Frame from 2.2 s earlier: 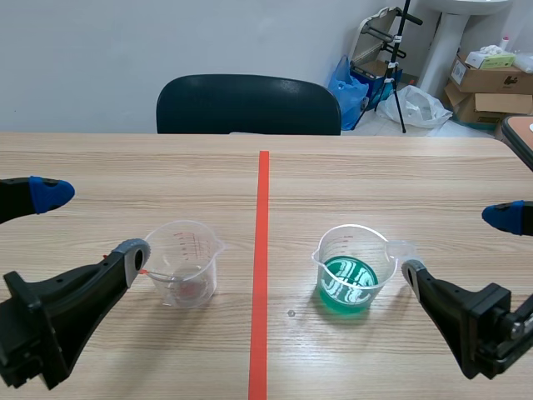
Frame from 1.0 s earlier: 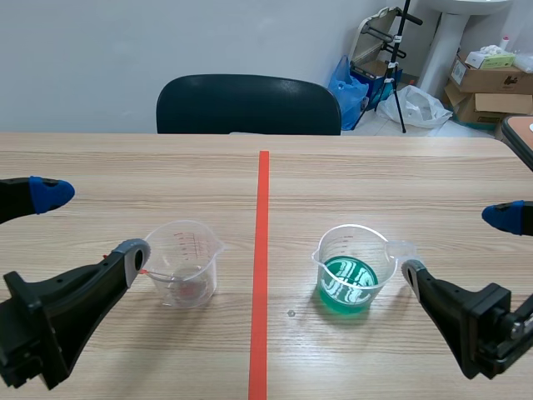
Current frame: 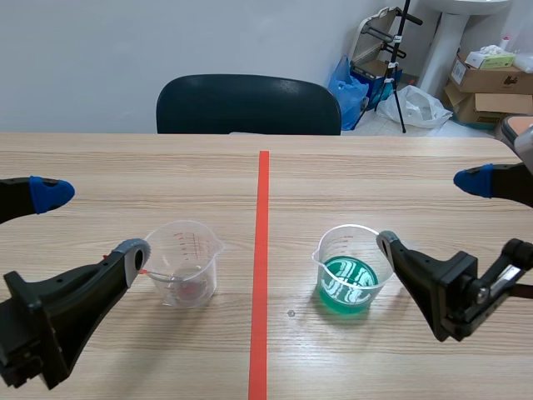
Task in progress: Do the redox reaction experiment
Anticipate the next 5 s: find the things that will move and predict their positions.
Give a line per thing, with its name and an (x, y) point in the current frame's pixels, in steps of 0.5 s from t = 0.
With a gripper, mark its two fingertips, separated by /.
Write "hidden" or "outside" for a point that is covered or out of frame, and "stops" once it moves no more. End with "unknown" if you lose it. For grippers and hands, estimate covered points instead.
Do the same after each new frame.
robot's left gripper: (69, 194)/(136, 242) (69, 194)/(136, 241) (69, 194)/(136, 241) (69, 193)/(136, 240) (69, 193)/(136, 240) (69, 193)/(136, 240) (69, 193)/(136, 240) (6, 184)/(83, 234) outside outside outside
robot's right gripper: (393, 233)/(467, 181) (350, 228)/(417, 168) (304, 246)/(365, 174) (261, 262)/(318, 179) (234, 261)/(290, 172) (221, 271)/(275, 182) (201, 280)/(251, 188) (179, 280)/(233, 191) (145, 271)/(193, 189) (120, 272)/(167, 191) (131, 246)/(157, 202)

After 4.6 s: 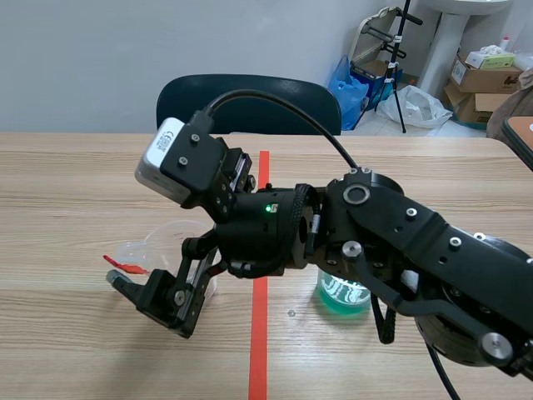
metal strip with red clip: (160, 277) (162, 265) (171, 244) (175, 233) (160, 216) (151, 183) (138, 153) (122, 125) (125, 125) (126, 124) (121, 118)
robot's right gripper: (120, 268)/(168, 188) (133, 242)/(155, 205) (159, 202)/(162, 197) (164, 193)/(165, 192) (142, 166)/(143, 164) (131, 117)/(132, 116) (105, 70)/(107, 68) (93, 36)/(94, 35) (98, 38)/(99, 37) (97, 38)/(99, 37) (87, 24)/(89, 23)

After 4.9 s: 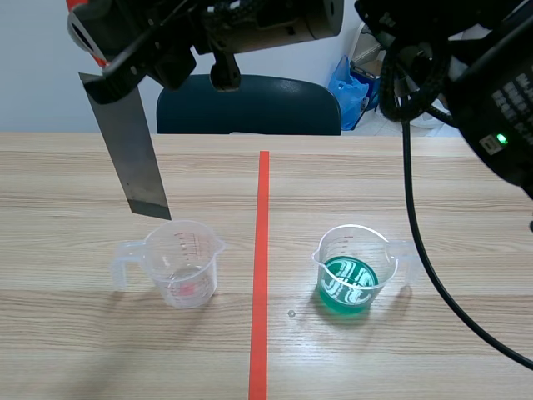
metal strip with red clip: (121, 118) (120, 117) (119, 116) (118, 122) (117, 126) (117, 127) (129, 125) (150, 122) (207, 120) (278, 118) (333, 126)
robot's right gripper: (88, 26)/(90, 25) (87, 24)/(89, 23) (87, 24)/(89, 23) (89, 42)/(91, 41) (87, 39)/(89, 38) (87, 39)/(89, 38) (87, 39)/(89, 38) (129, 29)/(131, 28) (196, 34)/(197, 33) (281, 40)/(281, 39) (354, 36)/(355, 35)

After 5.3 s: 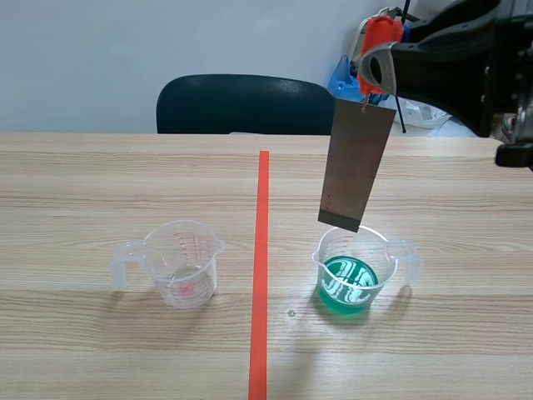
metal strip with red clip: (361, 138) (375, 125) (388, 131) (392, 130) (393, 140) stops
robot's right gripper: (377, 58)/(378, 57) (392, 42)/(393, 41) (421, 41)/(422, 40) (422, 45)/(422, 44) (419, 65)/(420, 64) (419, 65)/(420, 64) (419, 65)/(420, 64) (419, 61)/(420, 60) stops

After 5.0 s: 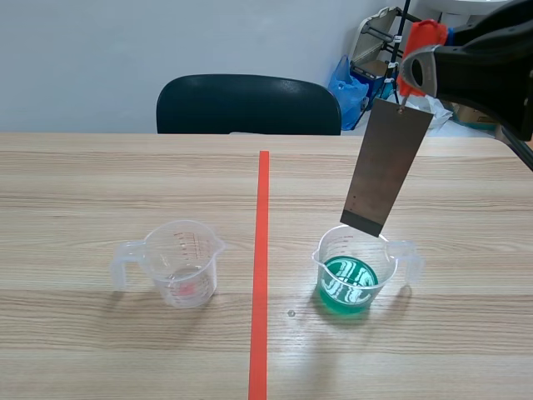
metal strip with red clip: (391, 141) (391, 141) (393, 146) (394, 152) (392, 156) (395, 155) stops
robot's left gripper: outside outside outside outside outside outside outside outside (78, 196)/(99, 217) (198, 206)/(202, 208) (296, 206)/(296, 206)
robot's right gripper: (419, 61)/(420, 60) (419, 61)/(420, 60) (419, 58)/(420, 57) (421, 64)/(422, 63) (423, 77)/(424, 77) stops

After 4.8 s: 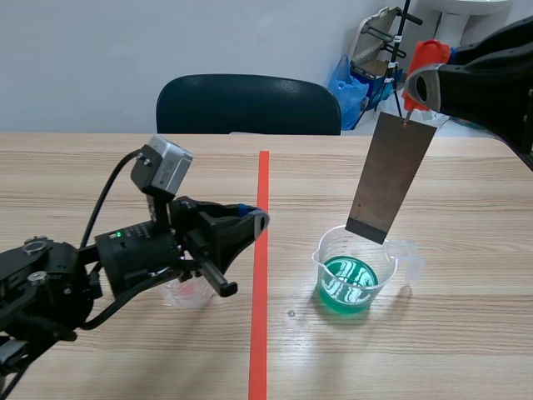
robot's left gripper: (263, 214)/(263, 214) (322, 204)/(322, 204) (322, 205)/(322, 205) (322, 205)/(322, 205) (195, 204)/(195, 204) (27, 289)/(31, 296) outside outside stops

